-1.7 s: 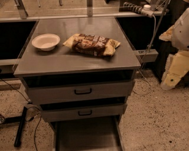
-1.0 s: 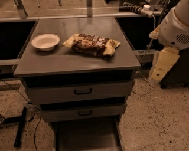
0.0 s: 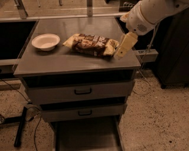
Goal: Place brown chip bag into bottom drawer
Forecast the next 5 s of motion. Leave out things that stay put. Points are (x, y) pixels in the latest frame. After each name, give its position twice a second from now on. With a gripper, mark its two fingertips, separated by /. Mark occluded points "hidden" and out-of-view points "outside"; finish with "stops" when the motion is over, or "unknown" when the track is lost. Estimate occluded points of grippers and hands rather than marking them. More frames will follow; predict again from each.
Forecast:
robot gripper: (117, 58)/(120, 19) (115, 58)/(118, 20) (108, 58)/(113, 22) (99, 57)/(107, 25) (92, 58)/(100, 29) (90, 58)/(99, 31) (89, 56)/(96, 35) (89, 52)/(93, 40) (90, 48)/(92, 42) (91, 46)/(93, 42) (92, 46)/(94, 42)

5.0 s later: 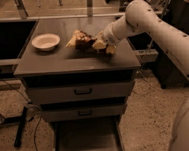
brown chip bag: (91, 43) (96, 47) (102, 51) (107, 58) (112, 69) (116, 81) (113, 94) (107, 105) (103, 113) (103, 114) (103, 115)
robot gripper: (92, 46)/(94, 42) (98, 48)/(100, 44) (104, 50)/(106, 45) (110, 56)/(111, 50) (114, 67)/(115, 62) (119, 79)/(120, 73) (116, 93)/(117, 87) (111, 106)/(112, 100) (107, 114)/(107, 108) (107, 115)/(107, 110) (107, 116)/(107, 111)

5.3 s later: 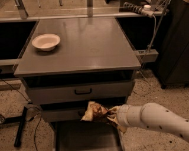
brown chip bag: (104, 116) (103, 121) (102, 125) (101, 129) (102, 133) (103, 137) (103, 140) (99, 140) (98, 138) (96, 137) (95, 136)
robot gripper: (107, 117)/(107, 112) (106, 122)/(107, 117) (105, 127)/(105, 123) (104, 132)/(105, 128) (105, 136)/(105, 132) (105, 140)/(106, 136) (105, 144)/(105, 140) (102, 142)/(102, 139) (100, 140)/(101, 137) (99, 138)/(99, 135) (98, 137)/(99, 134)

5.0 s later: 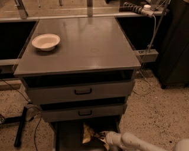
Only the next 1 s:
brown chip bag: (95, 136) (95, 138) (95, 142)
robot gripper: (98, 137)/(99, 134) (98, 141)/(100, 131) (97, 149)/(104, 124)

